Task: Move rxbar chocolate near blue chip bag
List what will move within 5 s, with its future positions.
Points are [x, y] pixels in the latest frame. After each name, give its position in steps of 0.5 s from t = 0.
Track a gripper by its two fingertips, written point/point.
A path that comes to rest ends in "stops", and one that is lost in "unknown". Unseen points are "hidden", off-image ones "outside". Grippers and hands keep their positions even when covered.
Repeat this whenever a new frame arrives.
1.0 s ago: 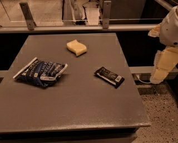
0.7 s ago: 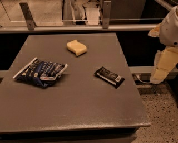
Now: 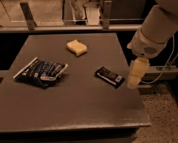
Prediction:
black chocolate rxbar: [109, 77] [109, 77] [109, 77] [109, 77] [109, 76] [109, 75] [110, 73] [109, 68] [109, 64] [97, 68] [85, 71]
robot gripper with yellow fingers: [132, 87]/[128, 46] [120, 91]/[120, 55] [115, 90]/[116, 62] [113, 88]/[114, 68] [113, 83]/[114, 73] [114, 82]/[114, 72] [115, 79]/[115, 70] [115, 75]/[115, 66] [115, 71]/[115, 62] [104, 74]/[103, 65] [92, 78]/[91, 68]

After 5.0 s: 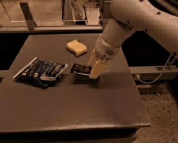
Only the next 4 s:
black chocolate rxbar: [85, 71] [79, 71] [72, 70] [73, 71] [74, 73] [74, 77] [74, 78] stops
robot gripper with yellow fingers: [92, 78]/[91, 68] [86, 77]/[84, 67] [79, 75]/[77, 66] [80, 78]/[77, 68] [80, 80]/[78, 70] [81, 84]/[77, 63] [86, 88]/[79, 56] [93, 88]/[86, 53] [104, 87]/[97, 52]

